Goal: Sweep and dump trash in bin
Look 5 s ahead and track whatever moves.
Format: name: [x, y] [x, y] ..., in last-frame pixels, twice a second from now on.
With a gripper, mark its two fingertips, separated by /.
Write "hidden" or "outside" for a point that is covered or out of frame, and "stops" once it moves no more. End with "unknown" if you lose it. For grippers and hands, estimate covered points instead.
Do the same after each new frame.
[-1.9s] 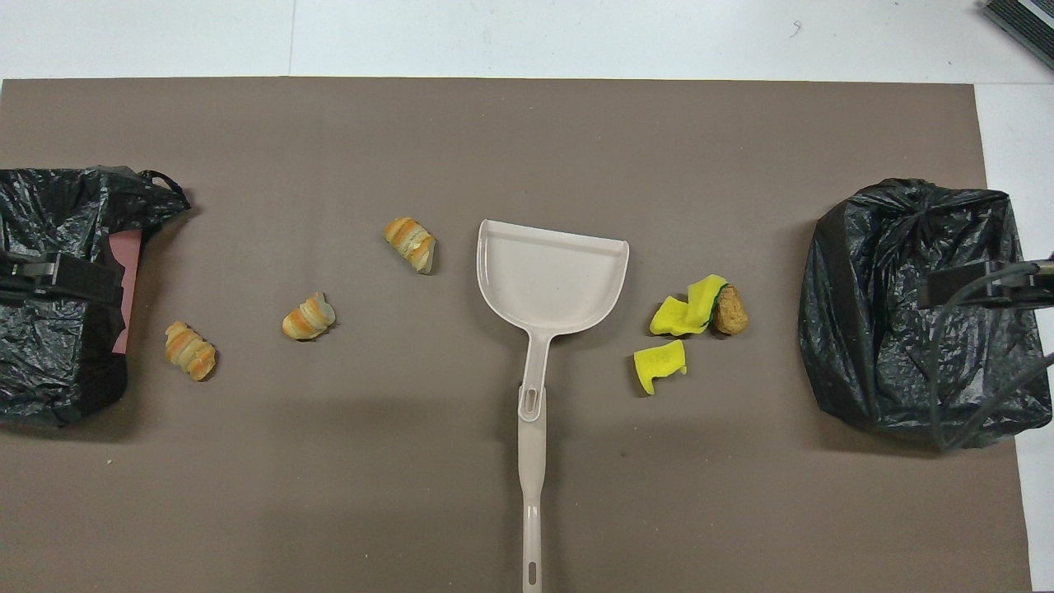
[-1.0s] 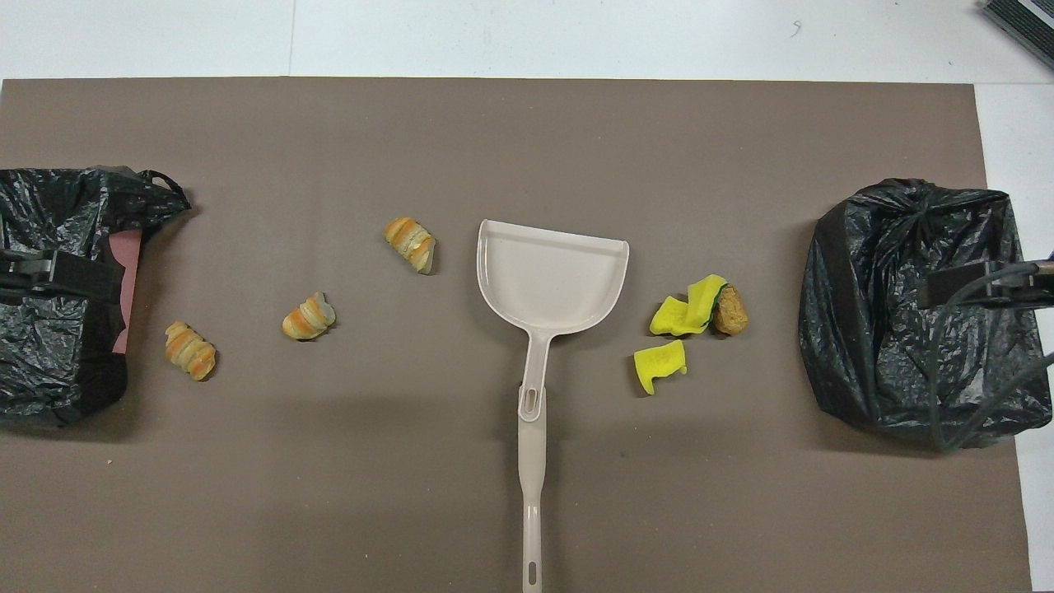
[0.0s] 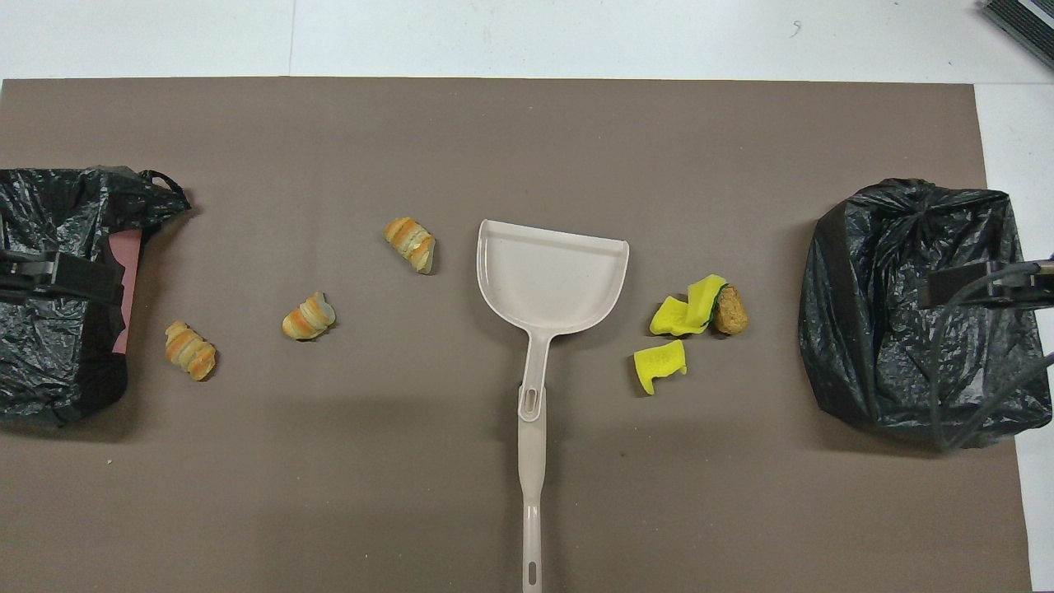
beige hand brush: [532, 481] [532, 481] [532, 481] [532, 481] [531, 481] [527, 482] [489, 473] [407, 434] [283, 376] [171, 369] [152, 398]
robot's left gripper: [123, 297]/[33, 294] [289, 361]/[215, 340] [430, 428]/[366, 400] [529, 492]/[467, 469] [558, 512]/[499, 491] [533, 505]/[512, 499] [503, 515]/[485, 514] [417, 441]/[399, 445] [297, 384]/[277, 388] [162, 384]/[140, 389] [164, 415]/[145, 420]
robot's right gripper: [1019, 298]/[925, 297] [1022, 299]/[928, 296] [1024, 300]/[930, 298] [990, 322]/[902, 320] [987, 334]/[899, 332] [985, 335]/[898, 334] [985, 335]/[898, 334] [892, 325]/[806, 318] [705, 322]/[630, 308] [604, 343]/[538, 333] [573, 377]/[511, 373]

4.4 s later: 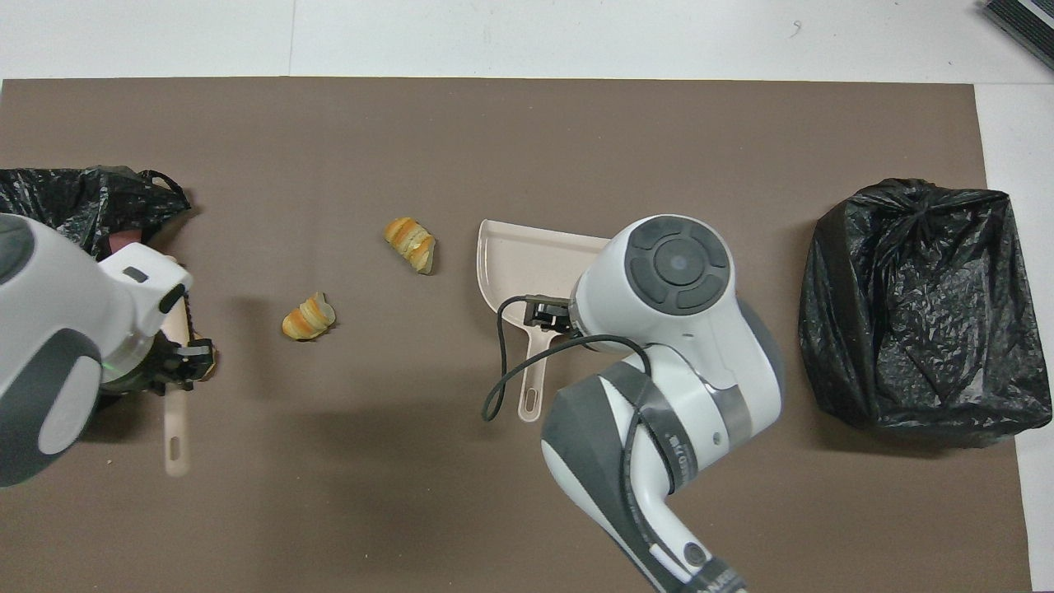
beige dustpan: [550, 292] [550, 292] [550, 292] [526, 274] [530, 294] [521, 320] [511, 345] stops
beige hand brush: [175, 364] [152, 396] [184, 395] [308, 386] [340, 355] [322, 301] [306, 251] [382, 285] [422, 337] [411, 368] [357, 376]
small striped croissant: [410, 244] [410, 244] [410, 244] [410, 244] [410, 244] [410, 244] [410, 244] [449, 254] [501, 288] [515, 296] [513, 299]
small striped croissant: [308, 316] [308, 316] [308, 316] [358, 292] [388, 273] [385, 271] [382, 270] [415, 293] [468, 334] [485, 347] [484, 351]
small striped croissant: hidden [189, 349] [218, 344] [350, 340] [386, 338] [386, 338] [385, 338] [385, 338] hidden hidden hidden
robot's left gripper: [181, 379]/[160, 384] [158, 413]/[139, 418] [220, 408]/[202, 410] [324, 403]/[307, 402] [346, 372]/[329, 369] [299, 318]/[283, 314] [309, 275]/[294, 269] [370, 300]/[357, 291] [415, 358]/[402, 349] [421, 384]/[404, 380] [334, 385]/[317, 386]
robot's right gripper: [612, 337]/[545, 326] [572, 376]/[510, 372] [563, 380]/[525, 377] [564, 359]/[544, 364] [628, 344]/[616, 362] [628, 346]/[621, 366] [613, 363]/[607, 384] stops

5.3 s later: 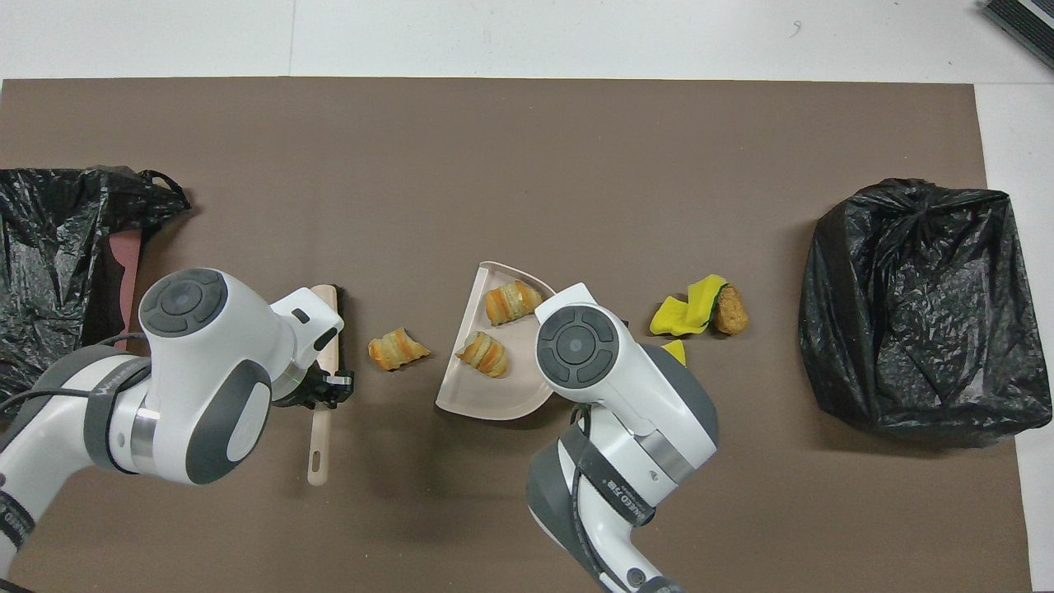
beige dustpan: [506, 346] [506, 346] [506, 345] [534, 321] [660, 271] [851, 279] [1023, 321] [1044, 333] [1031, 334] [1039, 331] [1046, 329]
beige hand brush: [323, 379] [444, 412] [424, 388] [374, 363] [417, 408] [460, 455] [474, 474] stops
small striped croissant: [512, 301] [512, 301] [511, 300] [539, 273] [665, 220] [848, 223] [1009, 262] [999, 275] [979, 286] [939, 287] [925, 285]
small striped croissant: [483, 354] [520, 357] [530, 359] [559, 336] [683, 293] [870, 302] [1041, 335] [1046, 326] [1027, 331] [961, 343] [930, 348]
small striped croissant: [397, 349] [488, 352] [504, 350] [529, 325] [645, 279] [828, 287] [998, 327] [1003, 336] [981, 342] [924, 353] [899, 359]
robot's left gripper: [343, 402]/[326, 403] [451, 431]/[435, 430] [443, 409]/[427, 410] [369, 375]/[352, 376] [430, 423]/[412, 423] [478, 491]/[461, 492] [495, 485]/[452, 489] [471, 403]/[407, 414] [380, 306]/[314, 313] [247, 238]/[177, 242] [167, 247]/[84, 245]
robot's right gripper: [611, 364]/[606, 384] [611, 364]/[606, 384] [611, 364]/[606, 384] [625, 348]/[618, 368] [766, 306]/[755, 329] [1017, 323]/[1007, 347] outside outside outside outside outside

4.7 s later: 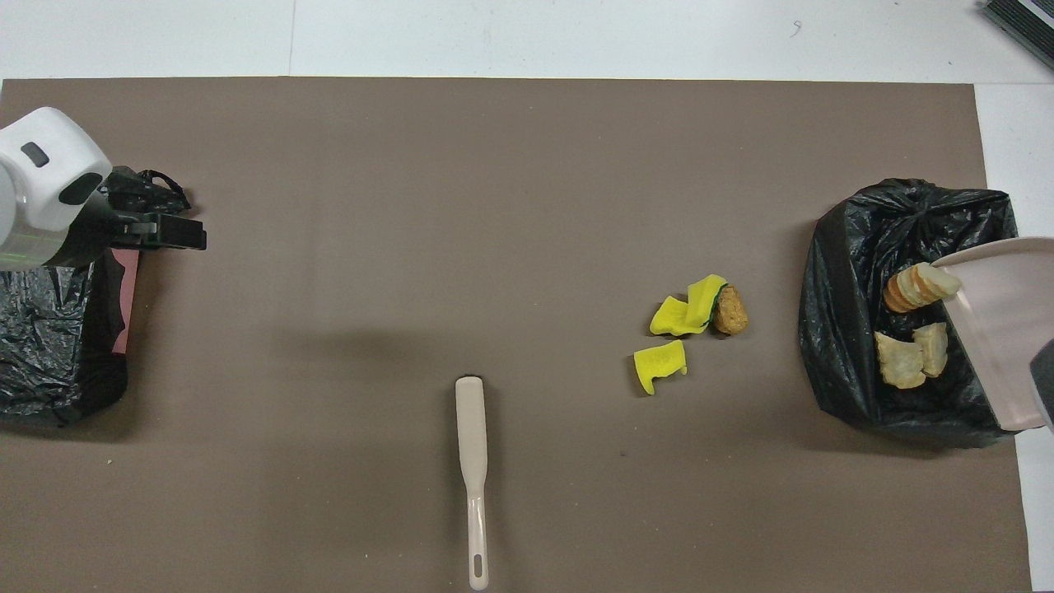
beige dustpan: [1044, 329] [1047, 329] [943, 273] [787, 232] [638, 204] [557, 188] [495, 207] [462, 219] stops
robot's left gripper: [199, 237]/[124, 237] [138, 260]/[52, 259] [118, 285]/[28, 285] [111, 295]/[19, 294] [115, 295]/[23, 295] [125, 291]/[36, 289] [125, 289]/[35, 287] [126, 287]/[36, 285] [188, 285]/[103, 276] [323, 286]/[251, 267] [448, 286]/[386, 272]
robot's right gripper: outside outside outside [904, 316]/[881, 336] [685, 313]/[661, 321] [561, 289]/[539, 291] [480, 304]/[460, 305] [480, 308]/[448, 309] [507, 346]/[440, 349] [502, 471]/[434, 478] [515, 525]/[451, 535]

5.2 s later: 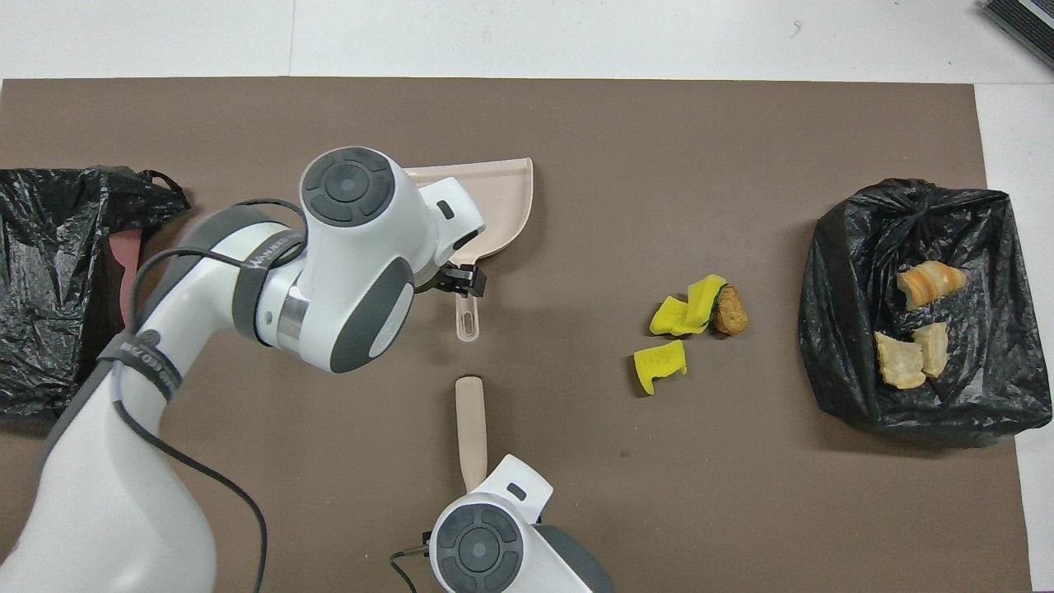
beige dustpan: [461, 221] [474, 221] [454, 203] [432, 166] [419, 182] [428, 216] [462, 299] [516, 329] stops
beige hand brush: [474, 471] [477, 468] [495, 457] [607, 407] [733, 366] [788, 353] [774, 374] [670, 391] [599, 382] [600, 357] [661, 329]
yellow-green sponge piece: [705, 298] [705, 298] [705, 298] [705, 298] [705, 298] [705, 298] [697, 294] [627, 295] [578, 290] [554, 286] [553, 287]
yellow sponge piece: [674, 316] [674, 316] [674, 316] [674, 316] [674, 316] [674, 316] [671, 318] [600, 338] [546, 341] [528, 336] [527, 336]
yellow sponge piece: [659, 364] [659, 364] [659, 364] [659, 364] [659, 364] [659, 364] [659, 364] [629, 373] hidden hidden [558, 374]
brown nugget: [730, 310] [730, 310] [730, 310] [730, 310] hidden [729, 310] [723, 310] [652, 313] [613, 315] [602, 317] [599, 318]
robot's left gripper: [484, 290]/[423, 282] [493, 290]/[463, 289] [455, 264]/[434, 263] [404, 232]/[383, 225] [350, 236]/[336, 219] [340, 269]/[338, 248] [397, 328]/[397, 306] [438, 339]/[437, 318] stops
robot's right gripper: [511, 525]/[453, 534] [490, 523]/[472, 526] [507, 507]/[489, 509] [625, 459]/[606, 459] [756, 416]/[736, 417] [814, 413]/[795, 417] [784, 432]/[767, 437] [696, 449]/[680, 453] [601, 445]/[585, 448] [629, 418]/[611, 421] [692, 379]/[675, 384]

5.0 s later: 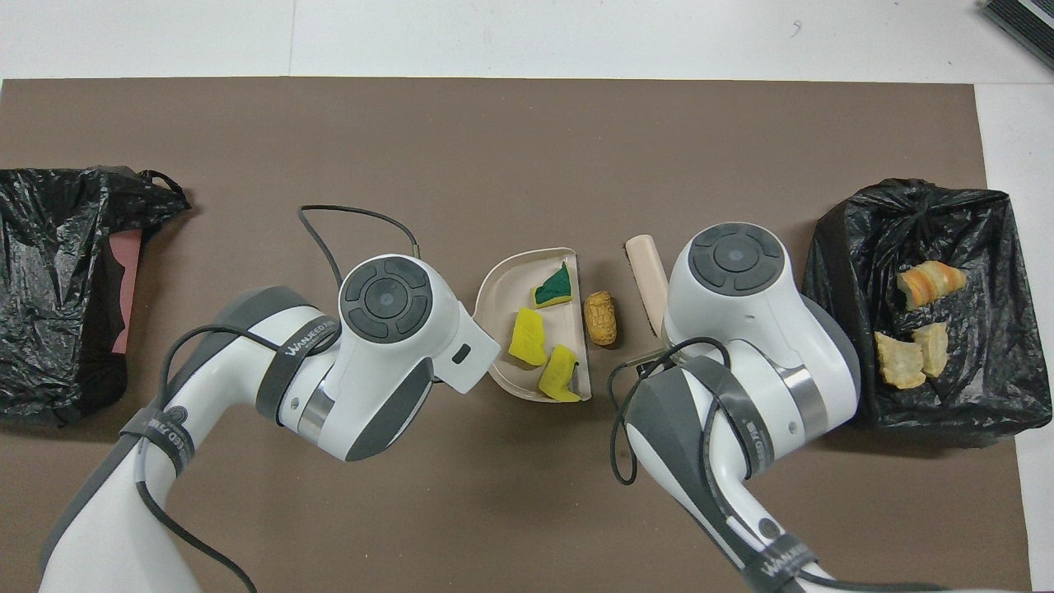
beige dustpan: [522, 329] [521, 328] [519, 316] [469, 264] [401, 242] [216, 247] [83, 269] [10, 288] [2, 306] hidden hidden
beige hand brush: [665, 328] [594, 352] [575, 341] [595, 372] [553, 435] [526, 474] [531, 479] stops
yellow-green sponge piece: [553, 287] [540, 287] [532, 277] [484, 224] [417, 202] [239, 199] [98, 222] [10, 234] hidden hidden hidden
yellow sponge piece: [527, 336] [525, 339] [504, 333] [451, 287] [379, 268] [188, 271] [99, 288] hidden hidden [5, 245] [11, 252]
yellow sponge piece: [558, 374] [554, 372] [542, 361] [493, 313] [424, 292] [236, 299] [100, 327] [15, 346] [4, 356] [8, 339] [3, 343]
brown nugget: [601, 318] [566, 321] [537, 316] [488, 270] [418, 248] [234, 251] [96, 276] [9, 296] [4, 308] [28, 285] [30, 285]
robot's left gripper: [441, 340]/[440, 319] [443, 343]/[440, 322] [431, 327]/[427, 307] [376, 284]/[372, 263] [253, 259]/[251, 237] [91, 269]/[92, 245] outside outside outside outside outside
robot's right gripper: [694, 379]/[677, 384] [608, 405]/[592, 409] [603, 403]/[586, 408] [608, 448]/[588, 449] [556, 520]/[537, 521] [537, 531]/[520, 532] [552, 531]/[513, 533] [579, 457]/[515, 457] [654, 353]/[588, 345] [723, 304]/[655, 290] [830, 271]/[756, 255]

